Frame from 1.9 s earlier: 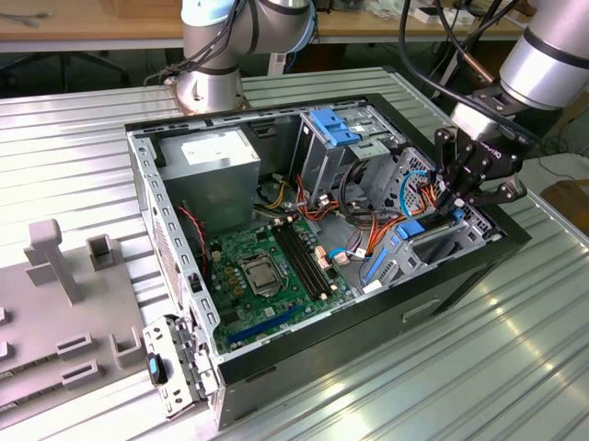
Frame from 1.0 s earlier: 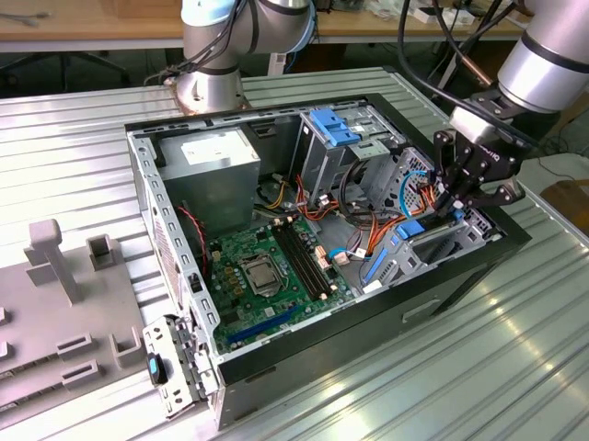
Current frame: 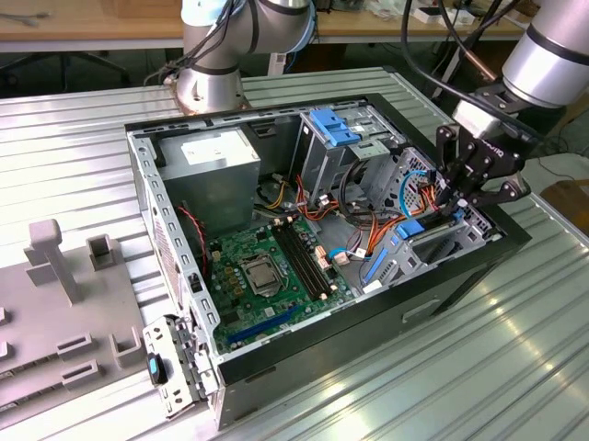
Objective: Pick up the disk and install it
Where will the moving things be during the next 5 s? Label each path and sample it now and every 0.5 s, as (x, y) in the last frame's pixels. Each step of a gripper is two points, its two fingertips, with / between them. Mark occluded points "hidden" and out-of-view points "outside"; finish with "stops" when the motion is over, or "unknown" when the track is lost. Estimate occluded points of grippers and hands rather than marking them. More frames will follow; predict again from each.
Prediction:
gripper: (445, 202)/(452, 209) (448, 203)/(450, 206) (449, 204)/(449, 205) (449, 204)/(450, 204) (450, 200)/(451, 201) (455, 189)/(455, 190) (456, 185)/(456, 185) (455, 174)/(455, 174) (452, 174)/(452, 174) (452, 169)/(453, 170) (448, 166)/(455, 173)

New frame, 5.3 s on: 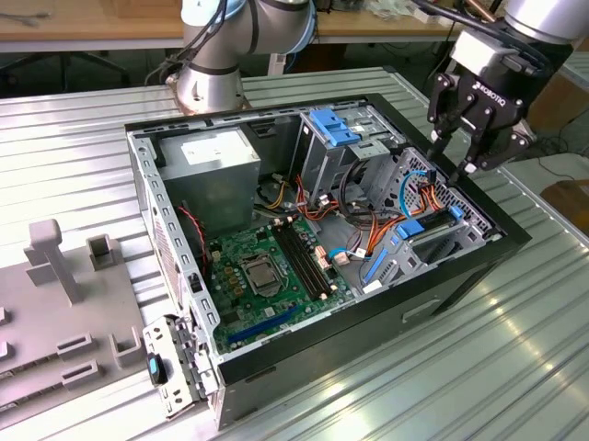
gripper: (437, 158)/(457, 176) (429, 159)/(451, 178) (432, 163)/(456, 179) (428, 162)/(451, 178) (428, 166)/(452, 180) (436, 174)/(441, 177) (433, 172)/(444, 179) (428, 171)/(447, 183) (429, 173)/(445, 183) (435, 179)/(439, 181) (434, 181)/(438, 184)

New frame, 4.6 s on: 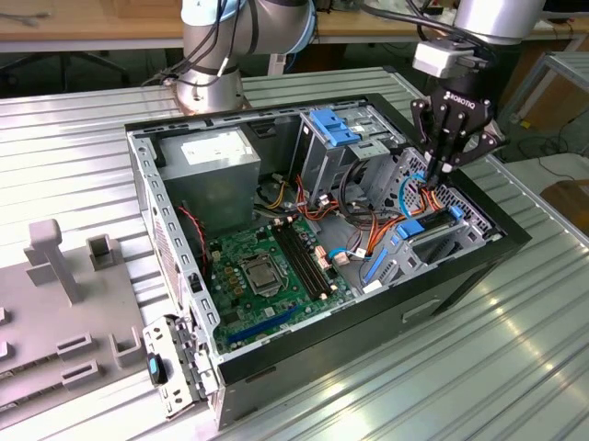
blue SATA cable: (415, 191) (415, 193) (414, 196) (414, 198) (413, 200) stops
gripper: (435, 179)/(439, 181) (433, 182)/(437, 185) (435, 188)/(439, 190) (439, 195)/(444, 198) (437, 197)/(441, 201) (437, 200)/(441, 204) (434, 201)/(438, 204) (435, 203)/(439, 206) (436, 204)/(440, 207) stops

